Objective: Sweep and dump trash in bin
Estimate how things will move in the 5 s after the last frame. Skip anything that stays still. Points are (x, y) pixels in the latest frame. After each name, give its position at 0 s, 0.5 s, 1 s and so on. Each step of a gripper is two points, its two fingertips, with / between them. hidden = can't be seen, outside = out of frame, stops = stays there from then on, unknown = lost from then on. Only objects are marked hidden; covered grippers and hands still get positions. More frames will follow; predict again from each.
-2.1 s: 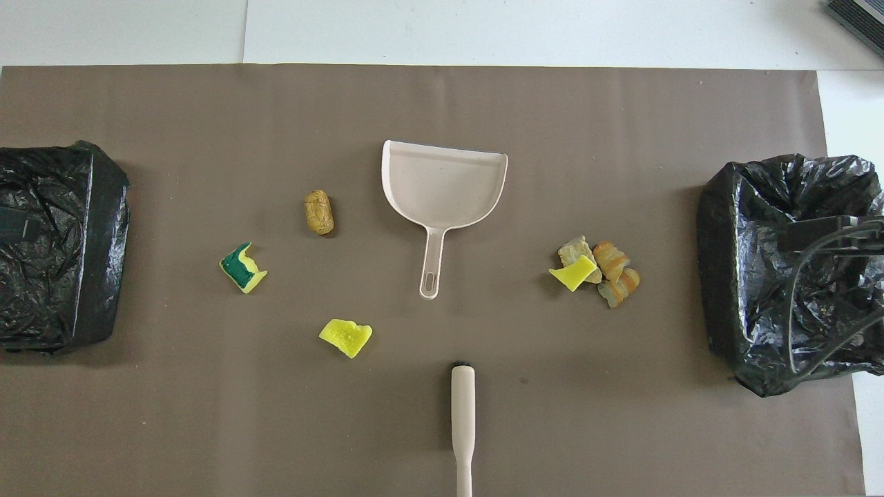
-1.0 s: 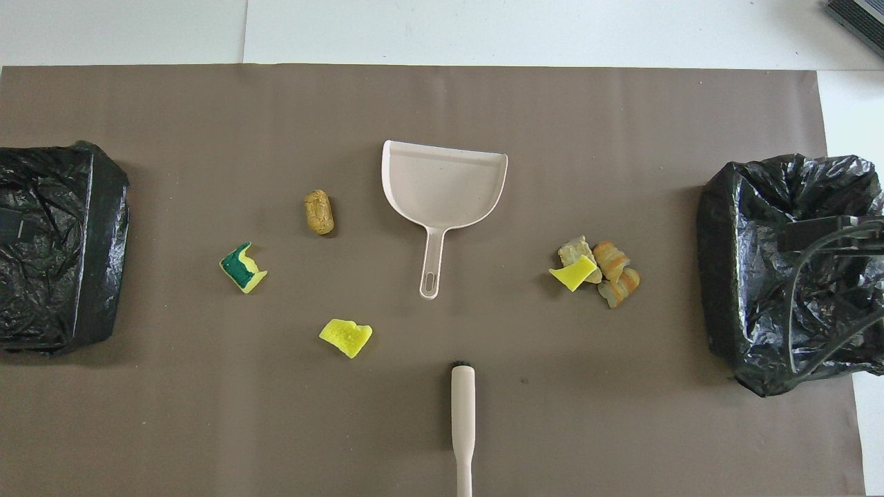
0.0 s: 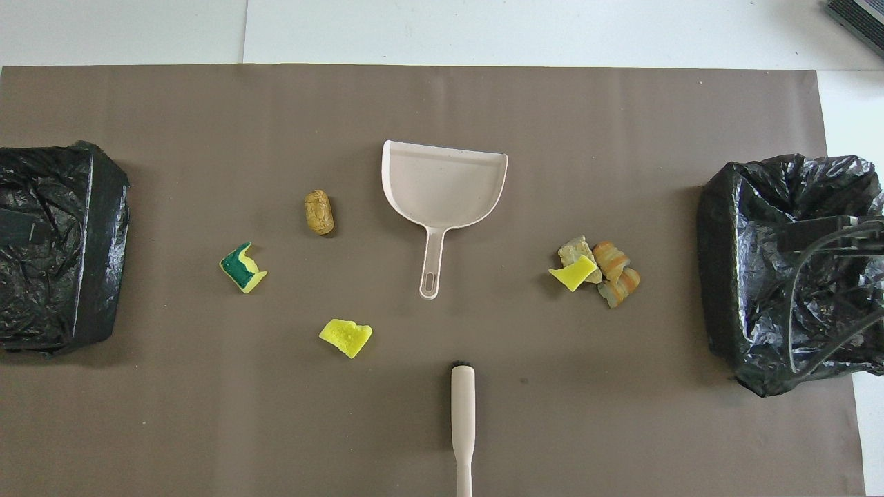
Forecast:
beige hand brush: (464, 438) (464, 438) (464, 438) (464, 438) (464, 438) (464, 438) (464, 438) (464, 438) (466, 439) (467, 442) (429, 423)
robot's left gripper: (35, 232)/outside (54, 238)/outside (127, 267)/(41, 245) (212, 301)/(134, 277) (351, 349)/(283, 327) (451, 410)/(391, 391) (494, 472)/(440, 455) (495, 492)/(442, 479) (494, 496)/(445, 487) (467, 495)/(453, 492) (441, 484)/(426, 483)
robot's right gripper: (865, 243)/(784, 241) (865, 243)/(784, 241) (865, 243)/(784, 241) (865, 243)/(784, 241) (865, 243)/(784, 241) (865, 243)/(784, 241) (865, 243)/(784, 241) (864, 246)/(784, 243) outside/(805, 275) outside/(808, 283) (799, 263)/(724, 257)

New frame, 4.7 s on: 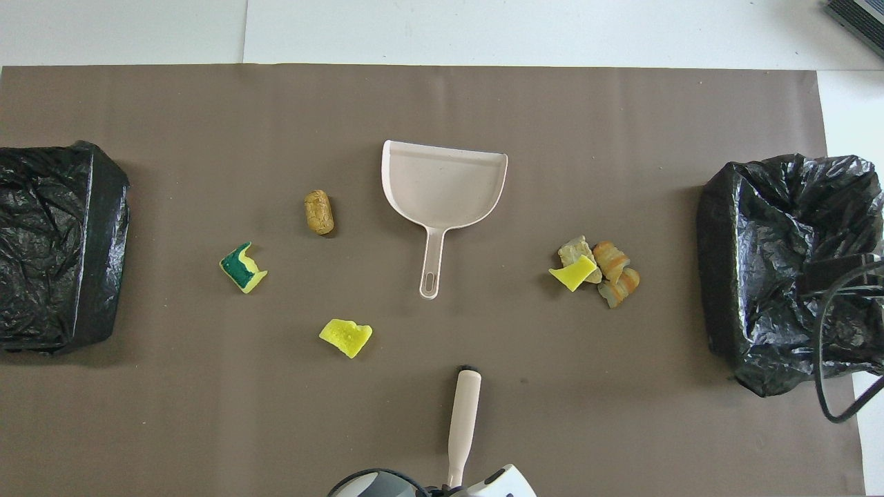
beige dustpan: (442, 196) (442, 196) (442, 196) (442, 196) (442, 196) (441, 198) (447, 195) (455, 193) (446, 246) (432, 279) (428, 295)
beige hand brush: (460, 442) (413, 414) (342, 342) (265, 289) (191, 264) (169, 263) (193, 265) (230, 266) (283, 279) (322, 294) (375, 313)
green and yellow sponge piece: (243, 268) (243, 268) (243, 268) (243, 268) (243, 268) (243, 268) (253, 271) (268, 275) (315, 295) (344, 312) (383, 332)
yellow sponge piece: (345, 337) (345, 337) hidden (345, 337) (345, 337) (345, 337) (345, 337) (345, 337) (345, 337) (351, 347) (354, 371)
brown oblong nugget: (319, 211) (319, 211) (319, 211) (319, 211) (319, 211) (319, 211) (319, 211) (319, 211) (319, 211) (345, 210) (347, 210)
robot's left gripper: (462, 495)/(447, 493) (420, 464)/(405, 464) (351, 385)/(335, 386) (271, 323)/(255, 324) (196, 297)/(179, 299) (168, 298)/(151, 300) (202, 299)/(186, 299) (231, 300)/(216, 299) (283, 312)/(268, 311) (321, 327)/(306, 325) (372, 349)/(357, 346)
robot's right gripper: outside/(804, 283) (752, 247)/(682, 239) (607, 228)/(551, 206) (514, 258)/(462, 237) (466, 269)/(417, 257) (460, 267)/(424, 262) (461, 257)/(443, 257) (491, 259)/(473, 265) (516, 271)/(506, 287) (511, 291)/(505, 308) (510, 296)/(508, 314)

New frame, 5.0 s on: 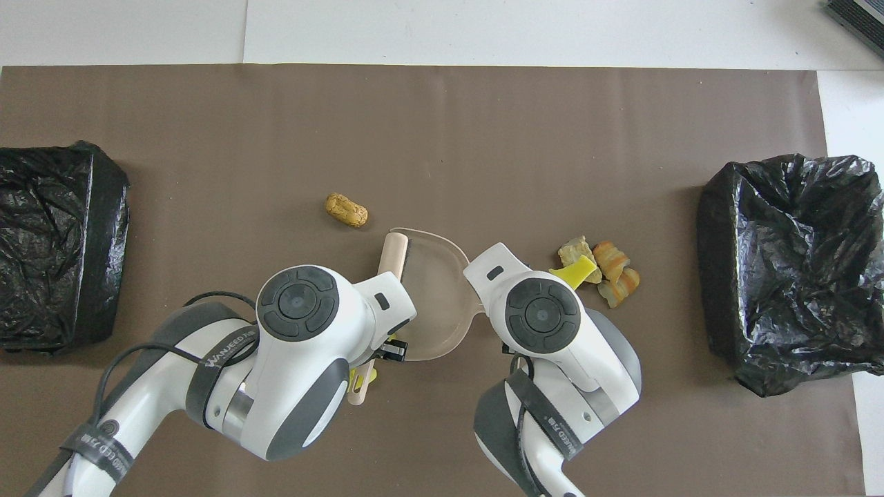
beige dustpan: (428, 297) (430, 299) (430, 300) (429, 304) (430, 313) (436, 314) (439, 309) (439, 306) (437, 302) (432, 288) (429, 280)
beige hand brush: (378, 313) (364, 331) (341, 360) (327, 401) (350, 415) (363, 389) (380, 350) (400, 328) (400, 316) (332, 277) (300, 246)
green and yellow sponge piece: (385, 333) (381, 333) (377, 333) (377, 337) (380, 346) (399, 341) (428, 328) (447, 323) (450, 323) (443, 310) (436, 302)
yellow sponge piece: (354, 371) hidden hidden (354, 371) (354, 371) (368, 348) (391, 309) (417, 287) (438, 281) (436, 267) (430, 259)
robot's left gripper: (376, 350)/(361, 346) (385, 353)/(369, 351) (355, 389)/(338, 392) (349, 430)/(334, 439) (383, 443)/(371, 454) (390, 394)/(379, 406) (404, 359)/(391, 367) (423, 359)/(408, 362) (416, 363)/(400, 363) (328, 312)/(313, 310) (266, 262)/(251, 257)

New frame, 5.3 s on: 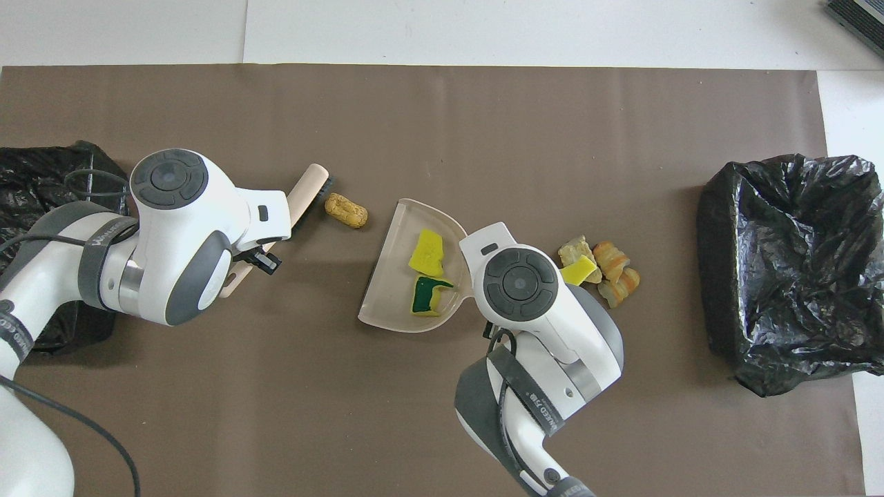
beige dustpan: (427, 275) (427, 276) (427, 276) (430, 274) (460, 263) (562, 245) (703, 236) (806, 258) (841, 287) (843, 287) (854, 268)
beige hand brush: (279, 225) (304, 250) (342, 292) (339, 297) (342, 319) (392, 369) (439, 422) (440, 436) (445, 431) stops
green and yellow sponge piece: (431, 297) (431, 298) (432, 301) (437, 301) (462, 291) (557, 279) (696, 273) (800, 291) (831, 307) (825, 306) (815, 296)
yellow sponge piece: (427, 254) (427, 255) (447, 260) (451, 258) (481, 247) (585, 230) (722, 220) (816, 236) (825, 256) (802, 261) (798, 248)
brown oblong nugget: (347, 210) (365, 228) (406, 276) (413, 277) (439, 265) (535, 248) (670, 242) (768, 264) (781, 289) (757, 294) (756, 293)
robot's left gripper: (258, 259)/(247, 251) (282, 281)/(272, 272) (332, 330)/(322, 321) (319, 330)/(307, 322) (347, 354)/(332, 353) (402, 409)/(386, 410) (454, 477)/(439, 478) (451, 480)/(436, 482) (467, 461)/(429, 465) (445, 351)/(386, 350) (294, 251)/(225, 239)
robot's right gripper: (504, 289)/(499, 306) (504, 289)/(498, 307) (504, 290)/(498, 307) (504, 289)/(498, 306) (537, 284)/(530, 302) (656, 274)/(646, 294) (818, 265)/(810, 287) outside outside outside outside

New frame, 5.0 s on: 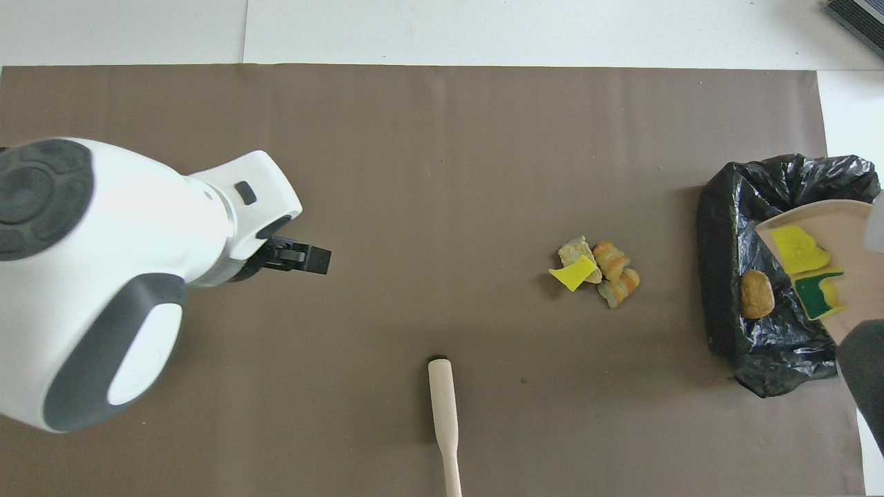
beige dustpan: (854, 269) (858, 259) (863, 254) (863, 252) (786, 224) (678, 181) (573, 149) (509, 155) (456, 177) (431, 190) (432, 193)
green and yellow sponge piece: (818, 294) (788, 315) (785, 320) (783, 322) (778, 330) (786, 324) stops
yellow sponge piece: (798, 248) (784, 242) (761, 245) (762, 233) hidden (762, 233) hidden (762, 233) stops
robot's left gripper: (308, 257)/(240, 245) (118, 223)/(30, 198) (69, 219)/outside (67, 219)/outside (63, 226)/outside (63, 229)/outside (65, 234)/outside (68, 240)/outside (63, 243)/outside (109, 214)/(27, 188) (177, 189)/(104, 161)
robot's right gripper: outside outside outside outside outside (762, 213)/(749, 234) (622, 205)/(604, 217) (512, 233)/(492, 234) (458, 247)/(440, 246) (447, 259)/(420, 260) (464, 271)/(410, 274)

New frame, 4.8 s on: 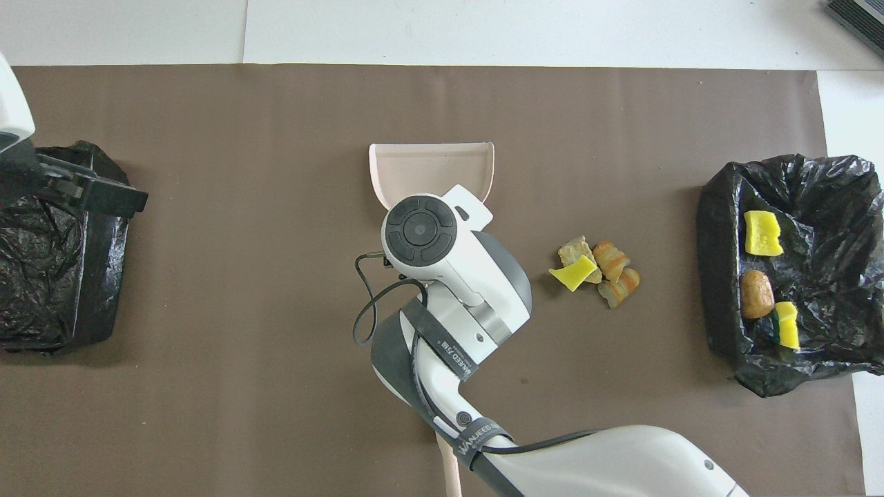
beige dustpan: (432, 193) (432, 193) (432, 193) (432, 193) (432, 193) (436, 192) (437, 185) (434, 186) (438, 218) (442, 248) (444, 262)
beige hand brush: (446, 431) (446, 431) (446, 431) (446, 431) (448, 426) (477, 413) (551, 370) (626, 300) (656, 283) (620, 296) (553, 306)
triangular yellow sponge piece: (573, 273) (573, 273) (573, 273) (573, 273) (573, 273) (573, 273) (573, 273) (573, 273) (573, 273) (534, 271) (462, 267)
pale bread piece: (579, 257) (579, 257) (579, 257) (579, 257) (579, 257) (579, 257) (579, 257) (579, 257) (579, 257) (544, 252) (482, 242)
striped croissant piece: (610, 260) (610, 260) (610, 260) (610, 260) (610, 260) (610, 260) (610, 260) (610, 260) (610, 260) (573, 263) (508, 270)
striped croissant piece: (619, 287) (619, 287) (619, 287) (619, 287) (619, 287) (619, 287) (619, 287) (619, 287) (619, 287) (596, 291) (556, 298)
robot's left gripper: (139, 198)/(62, 171) (268, 178)/(202, 154) (336, 169)/(273, 151) (439, 191)/(382, 183) (454, 231)/(403, 227) (449, 246)/(412, 244) (437, 234)/(420, 232) (430, 237)/(414, 231) (393, 257)/(382, 242) (391, 286)/(384, 270) (391, 298)/(386, 281)
robot's right gripper: (460, 260)/(408, 261) (478, 343)/(420, 348) (483, 464)/(428, 474) (482, 485)/outside (462, 483)/(447, 486) (481, 472)/(466, 474) (561, 421)/(545, 421) (636, 334)/(619, 336) (690, 330)/(674, 333) (666, 338)/(651, 342) (580, 356)/(566, 358)

